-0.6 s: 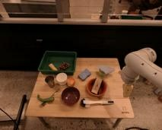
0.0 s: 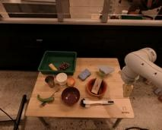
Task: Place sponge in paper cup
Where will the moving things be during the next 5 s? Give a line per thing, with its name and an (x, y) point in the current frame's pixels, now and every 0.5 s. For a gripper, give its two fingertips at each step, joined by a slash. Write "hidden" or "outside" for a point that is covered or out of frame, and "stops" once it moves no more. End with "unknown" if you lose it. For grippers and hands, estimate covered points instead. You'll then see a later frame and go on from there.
robot's right gripper: (127, 96)/(122, 75) (127, 96)/(122, 75) (126, 95)/(121, 76) (120, 92)/(115, 75) (116, 90)/(110, 73) (112, 89)/(106, 72) (109, 88)/(102, 72) (106, 87)/(100, 71) (104, 86)/(97, 71) (102, 85)/(95, 70) (100, 84)/(94, 70)

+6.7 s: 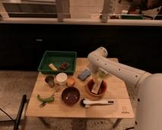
robot's right gripper: (96, 81)/(89, 68) (93, 79)/(85, 67) (88, 76)/(80, 65) (87, 76)/(78, 65) (87, 77)/(80, 66) (87, 78)/(81, 66) (87, 79)/(81, 67) (88, 80)/(82, 68) (88, 81)/(83, 69) stops

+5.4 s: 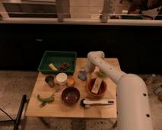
blue sponge: (84, 75) (84, 75) (84, 75) (84, 77) (83, 77) (82, 77) (81, 77) (81, 77) (80, 78) (78, 78) (77, 79)
robot's right gripper: (88, 82)/(83, 70) (88, 82)/(83, 70) (88, 82)/(83, 70) (87, 79)/(84, 73) (86, 76)/(86, 76) (86, 76)/(85, 75) (84, 74)/(84, 73) (84, 75)/(82, 72) (83, 75)/(81, 72) (82, 76)/(79, 72) (79, 76)/(78, 74)

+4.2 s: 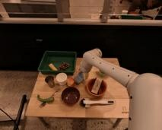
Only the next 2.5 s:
blue sponge: (79, 78) (78, 79) (76, 79) (74, 79) (73, 80) (71, 81)
robot's right gripper: (83, 77)/(80, 72) (82, 77)/(79, 73) (79, 76)/(77, 74) (76, 77)/(74, 75) (74, 78)/(73, 77) (72, 78)/(71, 78)

